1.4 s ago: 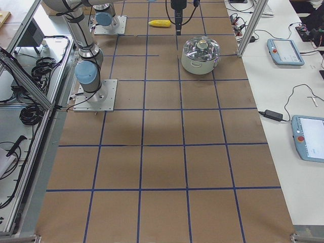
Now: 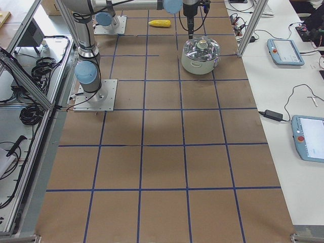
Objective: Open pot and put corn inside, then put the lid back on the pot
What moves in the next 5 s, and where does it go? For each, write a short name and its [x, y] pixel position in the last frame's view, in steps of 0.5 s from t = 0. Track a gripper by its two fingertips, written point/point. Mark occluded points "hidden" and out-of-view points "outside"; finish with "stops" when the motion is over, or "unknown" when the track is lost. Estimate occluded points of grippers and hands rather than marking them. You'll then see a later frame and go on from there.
glass pot lid: [201, 49] [201, 49] [201, 49] [201, 49] [201, 49] [201, 49] [201, 49] [204, 47] [206, 43] [190, 41] [180, 39]
robot's left gripper: outside outside outside outside outside outside outside outside outside [163, 8]/[162, 13] [164, 17]/[163, 23]
robot's right gripper: [192, 31]/[193, 40] [199, 32]/[201, 40] [202, 34]/[204, 42] [202, 36]/[205, 44] [203, 39]/[206, 46] [202, 39]/[204, 47] [202, 42]/[204, 46] [204, 40]/[205, 44] [208, 35]/[210, 40] [195, 29]/[196, 34] [179, 34]/[180, 39]

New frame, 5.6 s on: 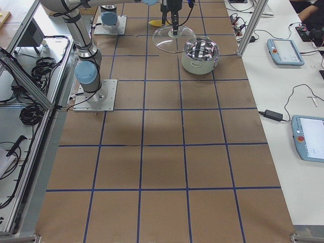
glass pot lid: [174, 39] [175, 38] [175, 38] [175, 38] [175, 38] [175, 38] [175, 38] [175, 38] [177, 38] [183, 39] [189, 41]
yellow corn cob: [160, 23] [163, 21] [172, 19] [182, 20] [194, 27] [201, 33] [202, 41] [202, 51] [202, 58] stops
robot's left gripper: [165, 23]/[164, 27] [167, 22]/[167, 24] [175, 18]/[175, 20] [187, 20]/[187, 22] [201, 25]/[201, 27] [208, 35]/[208, 37] [208, 40]/[208, 43] [209, 31]/[209, 37] [201, 15]/[202, 22] outside/[183, 1] outside
robot's right gripper: [175, 30]/[175, 35] [175, 29]/[176, 34] [175, 29]/[175, 34] [175, 29]/[175, 34] [175, 29]/[175, 34] [175, 29]/[175, 34] [175, 29]/[175, 34] [175, 29]/[175, 34] [176, 29]/[177, 34] [185, 32]/[186, 37] [191, 35]/[191, 40]

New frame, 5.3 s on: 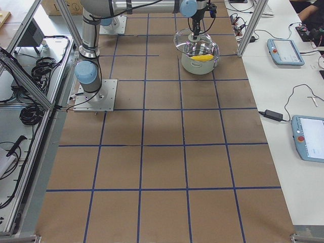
glass pot lid: [193, 42] [198, 45] [202, 48] [204, 50] [203, 49] stops
robot's right gripper: [196, 35]/[197, 40] [205, 40]/[206, 44] [206, 42]/[207, 47] [205, 42]/[206, 47] [204, 42]/[205, 47] stops

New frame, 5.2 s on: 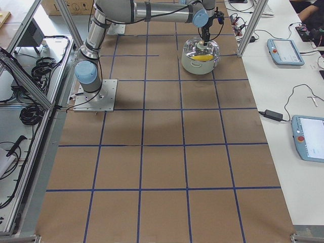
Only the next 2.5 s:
robot's right gripper: [205, 39]/[206, 45] [204, 34]/[206, 41] [189, 28]/[189, 35] [175, 25]/[175, 33] stops

